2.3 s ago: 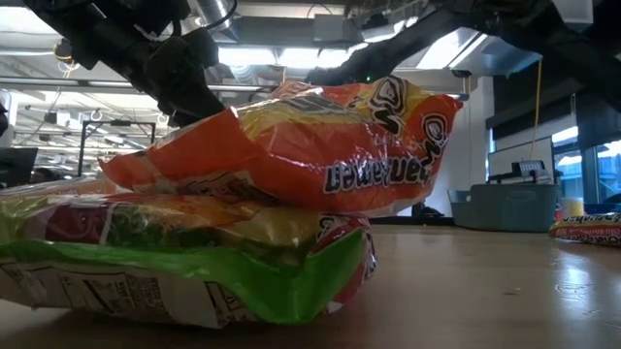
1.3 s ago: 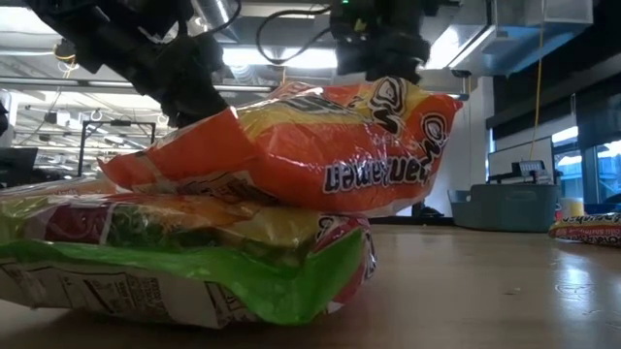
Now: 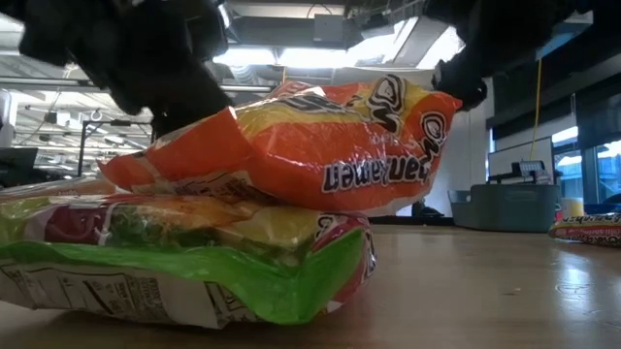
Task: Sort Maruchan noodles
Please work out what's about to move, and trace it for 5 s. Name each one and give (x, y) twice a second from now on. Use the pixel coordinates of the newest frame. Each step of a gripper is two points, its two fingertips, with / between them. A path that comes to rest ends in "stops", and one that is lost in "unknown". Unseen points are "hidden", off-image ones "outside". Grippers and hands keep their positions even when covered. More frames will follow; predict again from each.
red-orange ramen packet: (78, 201) (78, 201) (78, 202) (77, 205) (72, 197) (68, 189) (115, 173) (196, 150) (239, 117) (254, 101) (281, 85)
robot's left gripper: (240, 152)/(231, 120) (87, 149)/(83, 147) (40, 183)/(56, 189) (34, 210)/(48, 228) (41, 213)/(42, 216) (77, 196)/(77, 196) (179, 131)/(179, 131) (225, 102)/(225, 102) (252, 59)/(252, 59) (266, 46)/(266, 46) (283, 31)/(283, 31)
robot's right gripper: (432, 81)/(415, 110) (406, 107)/(395, 131) (397, 154)/(386, 160) (394, 159)/(382, 162) (392, 157)/(380, 160) (392, 157)/(381, 161) (390, 156)/(380, 160) (366, 124)/(356, 131) (319, 85)/(309, 97) (291, 85)/(288, 89) (292, 70)/(279, 75)

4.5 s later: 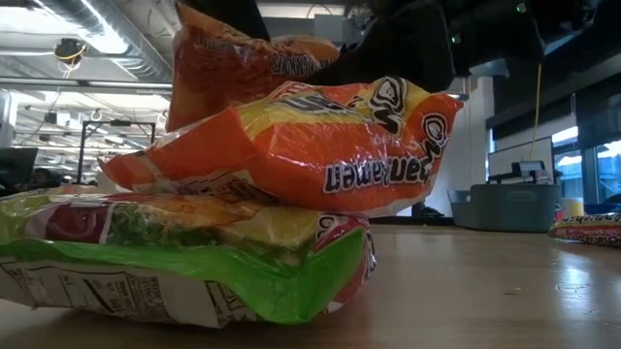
red-orange ramen packet: (254, 101) (281, 85) (298, 90) (331, 81) (344, 69) (342, 55) (340, 39) (293, 8) (289, 6) (293, 5) (297, 4)
robot's left gripper: (266, 46)/(266, 46) (283, 31)/(283, 31) (283, 35)/(284, 32) (259, 17)/outside (282, 49)/(293, 23) (320, 57)/(330, 26) (326, 60)/(331, 45) outside outside outside outside
robot's right gripper: (291, 85)/(288, 89) (292, 70)/(279, 75) (292, 89)/(289, 89) (343, 66)/(339, 72) (346, 53)/(343, 61) (336, 30)/(331, 43) (344, 22)/(335, 44) (451, 29)/(422, 54) (391, 8)/(382, 34) outside/(329, 3) outside

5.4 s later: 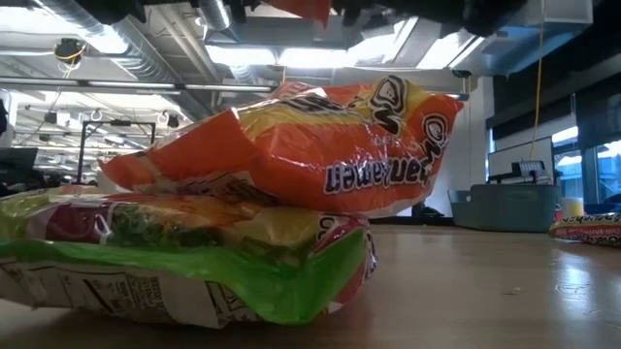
red-orange ramen packet: (301, 3) (299, 4) (295, 11) (303, 29) hidden hidden hidden hidden hidden hidden hidden
robot's left gripper: outside outside outside (215, 61)/(218, 51) (216, 80)/(219, 73) (217, 83)/(221, 76) (218, 83)/(221, 76) (218, 83)/(221, 76) (218, 82)/(221, 75) (226, 69)/(231, 60) (236, 99)/(242, 90)
robot's right gripper: outside outside outside (307, 39)/(309, 45) (311, 86)/(313, 90) (313, 138)/(315, 139) (320, 172)/(321, 171) (320, 180)/(321, 179) (316, 175)/(320, 170) (330, 121)/(333, 122) (353, 133)/(355, 135)

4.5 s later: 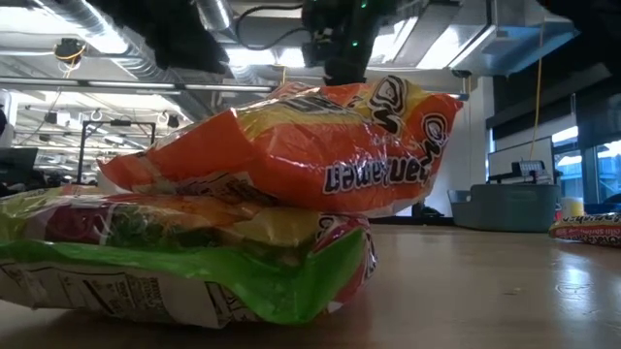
robot's left gripper: (226, 69)/(231, 60) (236, 99)/(242, 90) (248, 122)/(249, 102) (203, 157)/(191, 118) outside outside outside outside outside (2, 125)/outside outside
robot's right gripper: (330, 121)/(333, 122) (353, 133)/(355, 135) (375, 123)/(372, 138) (407, 46)/(384, 91) (407, 65)/(387, 105) (388, 101)/(366, 132) (385, 97)/(363, 129) (376, 103)/(357, 127) (372, 98)/(354, 123) (347, 65)/(335, 98) (276, 73)/(289, 115)

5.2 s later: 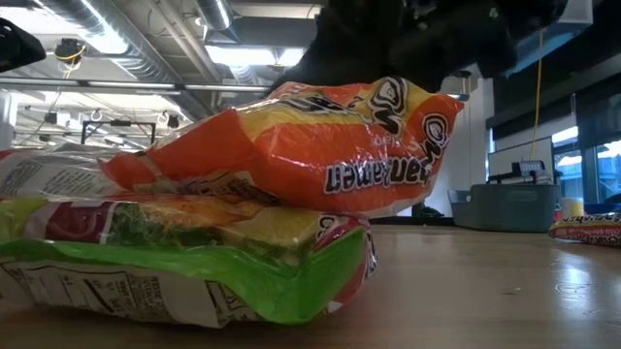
orange Maruchan ramen packet: (291, 150) (291, 150) (305, 146) (319, 141) (327, 137) (343, 143) stops
green and pink lime chili ramen packet: (177, 257) (177, 257) (196, 257) (215, 257) (230, 258) (236, 270) stops
red and white ramen packet: (68, 182) (68, 182) (99, 185) (129, 187) (150, 191) (176, 166) (178, 160) (206, 140) (242, 115) (279, 90) (288, 70)
robot's left gripper: outside (3, 146)/outside (17, 179)/outside (86, 175)/(48, 186) (111, 170)/(83, 178) (116, 182)/(91, 194) (111, 175)/(79, 183) (66, 104)/(12, 99) (86, 67)/(54, 36) (191, 71)/(186, 50) (240, 52)/(246, 52)
robot's right gripper: (261, 98)/(275, 141) (252, 114)/(273, 161) (208, 136)/(242, 199) (197, 117)/(231, 183) (212, 158)/(250, 211) (165, 77)/(191, 150) (175, 105)/(185, 132) (195, 68)/(202, 91) (269, 55)/(271, 69) (295, 74)/(296, 81) (310, 59)/(313, 68)

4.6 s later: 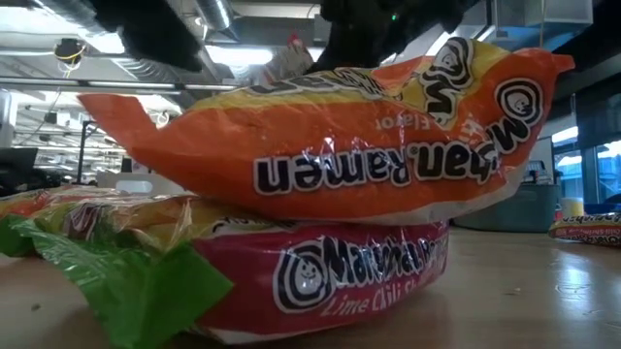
red and white ramen packet: (286, 85) (289, 66) (291, 47) (294, 31) (296, 29) (305, 32) (319, 39) (333, 45) hidden hidden hidden
robot's left gripper: (206, 67)/(205, 51) (248, 44)/(256, 49) (281, 27)/(287, 49) (291, 19)/(297, 42) (295, 19)/(299, 36) (296, 20)/(299, 29) (288, 6)/(289, 9) outside/(283, 0) (217, 111)/(217, 111) (152, 170)/(152, 170) (148, 185)/(153, 186)
robot's right gripper: (299, 80)/(300, 86) (309, 49)/(312, 60) (305, 15)/(307, 29) (302, 2)/(303, 17) outside/(302, 17) outside/(302, 26) outside/(304, 24) outside/(303, 23) (309, 66)/(311, 82) (287, 114)/(293, 129) (266, 148)/(274, 164)

